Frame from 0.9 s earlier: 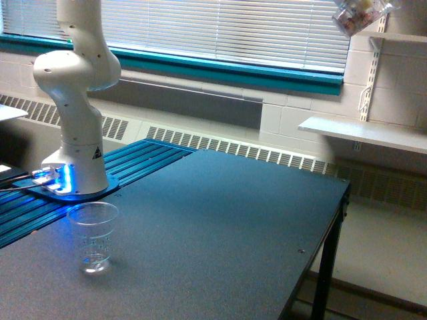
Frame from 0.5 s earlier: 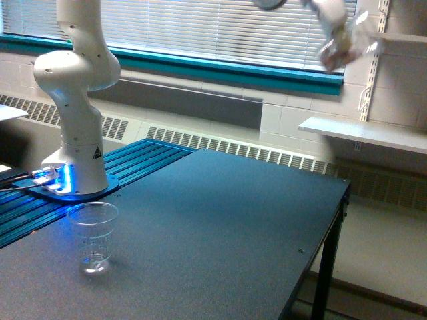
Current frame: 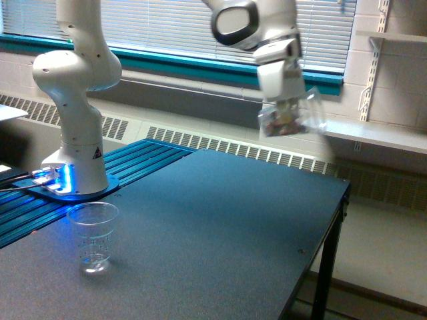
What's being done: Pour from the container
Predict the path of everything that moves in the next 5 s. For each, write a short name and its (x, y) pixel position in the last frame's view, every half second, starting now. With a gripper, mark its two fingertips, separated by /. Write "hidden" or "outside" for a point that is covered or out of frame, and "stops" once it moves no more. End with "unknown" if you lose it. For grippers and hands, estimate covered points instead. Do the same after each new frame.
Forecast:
clear plastic pouring cup: (294, 117) (238, 129) (188, 129) (138, 130) (112, 138) (103, 149) (93, 160) (94, 164) (95, 165) (92, 167) (89, 168)
red and white candies: (284, 127) (228, 137) (179, 135) (131, 133) (108, 150) (101, 180) (93, 209) (94, 237) (95, 254) (95, 257) (95, 259)
gripper: (298, 114)/(299, 113) (243, 131)/(245, 131) (190, 128)/(193, 128) (140, 124)/(144, 124) (95, 135)/(99, 136) (80, 150)/(83, 151) (81, 156)/(85, 157) (88, 156)/(92, 156) (88, 158)/(92, 158) (85, 157)/(89, 158) (81, 160)/(85, 160)

